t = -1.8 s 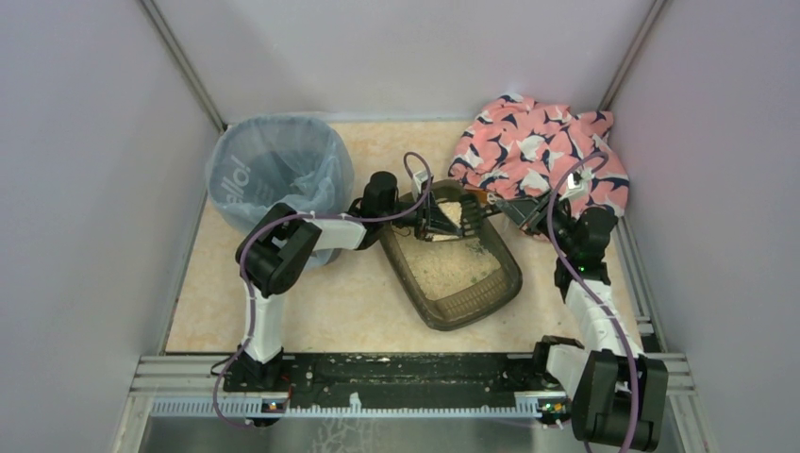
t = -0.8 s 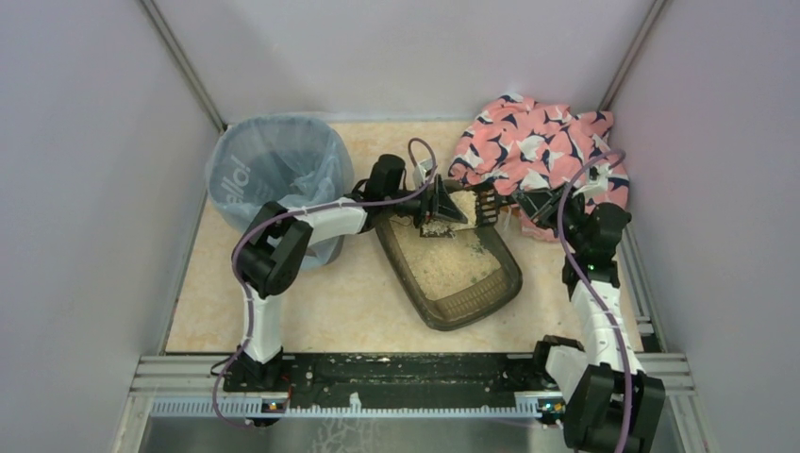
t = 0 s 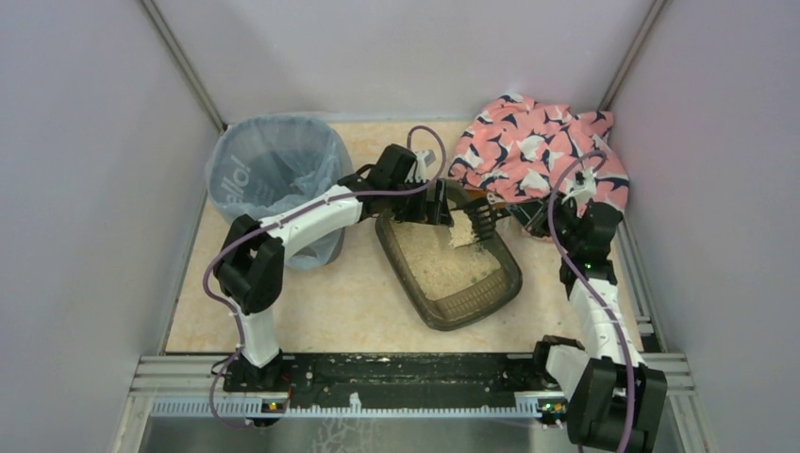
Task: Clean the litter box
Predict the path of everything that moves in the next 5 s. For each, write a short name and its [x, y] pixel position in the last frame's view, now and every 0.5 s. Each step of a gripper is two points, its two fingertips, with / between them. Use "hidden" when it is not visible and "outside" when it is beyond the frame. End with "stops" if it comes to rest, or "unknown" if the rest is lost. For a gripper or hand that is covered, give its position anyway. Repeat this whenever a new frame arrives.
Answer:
black slotted litter scoop: [481, 220] [465, 243] [459, 240] [451, 240] [460, 217] [448, 207] [433, 214] [424, 218] [421, 222] [429, 221] [444, 216]
robot's left gripper: [424, 220]/[452, 223] [432, 206]/[458, 214] [439, 199]/[464, 207] [424, 188]/[450, 192] [423, 183]/[450, 188] [423, 184]/[449, 189] [421, 185]/[448, 190] [406, 172]/[434, 177] [405, 169]/[433, 174] [403, 162]/[432, 168] [408, 155]/[436, 162]
robot's right gripper: [508, 205]/[509, 205] [486, 221]/[487, 221] [470, 223]/[471, 223] [464, 222]/[465, 222] [474, 195]/[475, 195] [458, 186]/[459, 186] [440, 197]/[441, 198] [432, 202]/[433, 203] [431, 207]/[432, 208] [446, 199]/[447, 199] [476, 199]/[476, 200]

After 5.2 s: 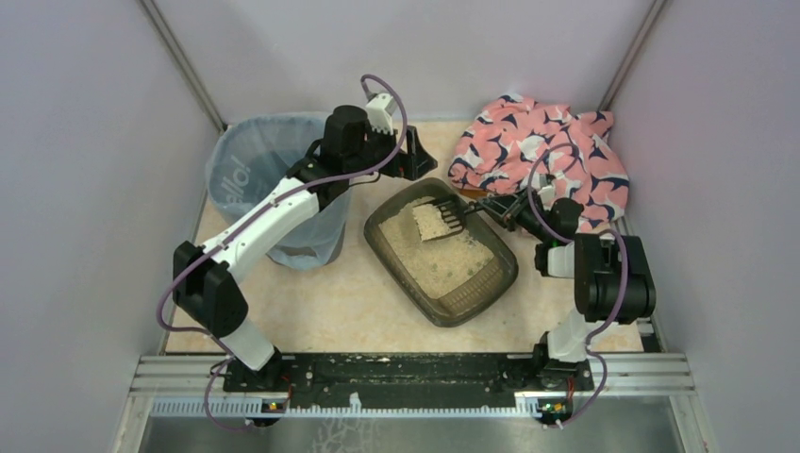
black slotted litter scoop: [452, 214] [455, 213] [457, 214] [453, 219] [450, 223] [447, 226] [457, 221] [454, 221] [451, 220] [448, 215] [442, 181]
small litter clumps: hidden hidden [439, 222] [436, 225] [432, 228] [431, 229] [438, 225] [436, 226] [433, 226] [431, 223] [424, 189]
robot's left gripper: [408, 155]/[435, 162] [402, 151]/[430, 157] [400, 152]/[428, 158] [399, 154]/[426, 160] [396, 155]/[424, 161] [396, 157]/[424, 163] [395, 160]/[423, 165] [396, 160]/[423, 165] [396, 159]/[423, 165] [336, 108]/[368, 114] [240, 132]/[277, 121]
robot's right gripper: [478, 200]/[478, 200] [473, 199]/[473, 199] [482, 196]/[482, 197] [474, 207]/[474, 208] [473, 209]/[473, 210] [471, 210]/[471, 211] [482, 206]/[482, 207] [476, 210]/[476, 211] [469, 208]/[469, 208] [474, 197]/[474, 198] [465, 147]/[465, 147]

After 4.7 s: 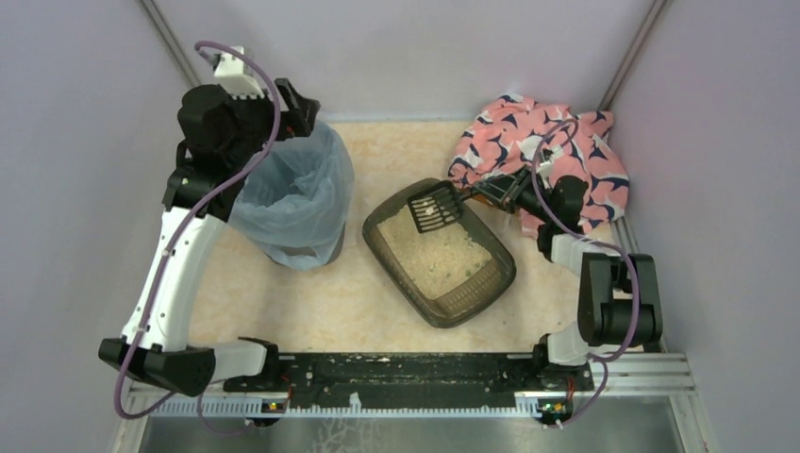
black slotted litter scoop: [448, 203] [438, 165] [416, 137] [348, 133] [320, 130] [319, 125] [322, 104] [374, 111] [436, 181] [443, 229] [446, 237]
small litter clumps: [430, 210] [419, 174] [395, 150] [328, 151] [306, 156] [308, 169] [301, 184] [298, 191] stops
robot's left gripper: [279, 104]/[317, 102] [246, 145]/[279, 133] [243, 145]/[275, 132] [255, 155]/[285, 142] [250, 155]/[280, 142] [245, 156]/[275, 141] [242, 156]/[271, 142] [245, 157]/[273, 143] stops
robot's right gripper: [473, 184]/[474, 185] [464, 141]/[464, 142] [442, 117]/[442, 118] [366, 106]/[367, 106] [334, 101]/[334, 101] [320, 114]/[321, 113] [311, 104]/[312, 103] [383, 84]/[384, 83] [463, 151]/[464, 151] [457, 216]/[458, 216] [473, 199]/[502, 205]

